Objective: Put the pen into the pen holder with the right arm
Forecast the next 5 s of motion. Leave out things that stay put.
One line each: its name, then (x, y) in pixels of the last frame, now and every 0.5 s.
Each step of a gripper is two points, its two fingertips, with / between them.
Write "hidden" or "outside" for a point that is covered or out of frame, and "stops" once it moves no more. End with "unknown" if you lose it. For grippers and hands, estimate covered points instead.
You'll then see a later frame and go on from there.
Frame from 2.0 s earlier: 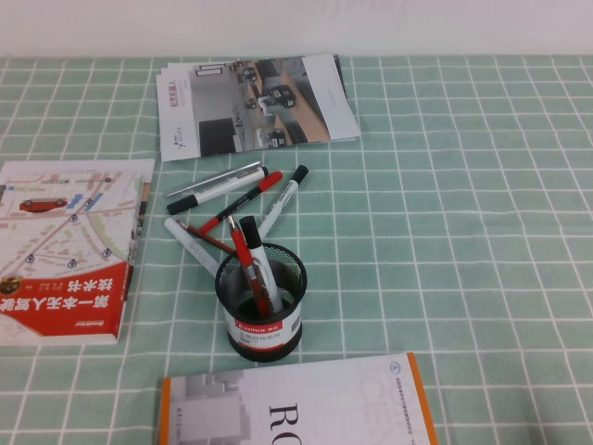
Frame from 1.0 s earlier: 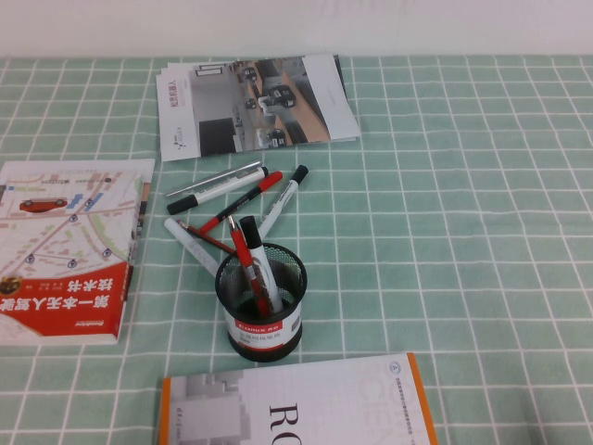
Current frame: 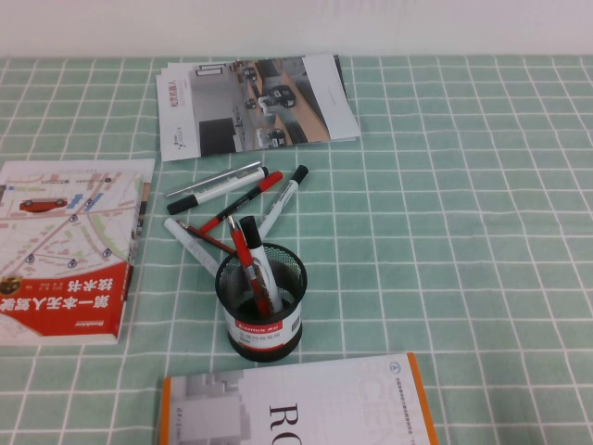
white marker with black cap: (281, 204) (281, 204) (281, 204) (281, 204) (281, 204) (281, 204) (281, 204) (290, 210) (312, 177) (330, 127) (327, 132)
robot's right gripper: outside outside (579, 276)/(579, 276) (446, 195)/(446, 195) (311, 186)/(312, 186) (259, 199)/(287, 203) (267, 208)/(301, 210) (287, 216)/(296, 215) (308, 185)/(318, 182) (322, 130)/(334, 127) (356, 128)/(368, 126)

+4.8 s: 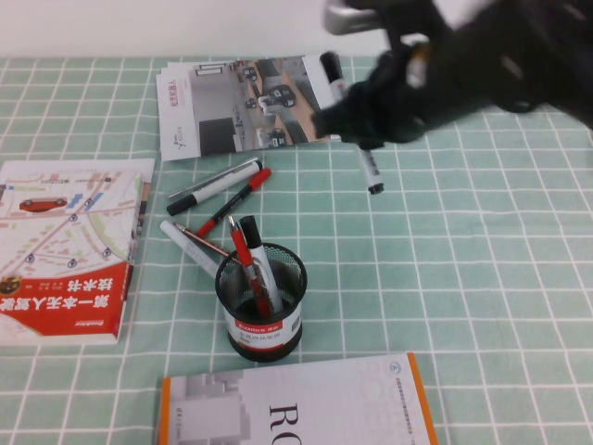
white marker with black cap: (352, 123) (288, 145) (274, 186) (267, 224) (272, 253) (272, 259) stops
robot's right gripper: (346, 125)/(358, 122) (283, 155)/(294, 149) (254, 209)/(263, 202) (267, 236)/(276, 228) (263, 237)/(288, 219) (351, 237)/(352, 236) (522, 359)/(522, 359) outside outside outside outside

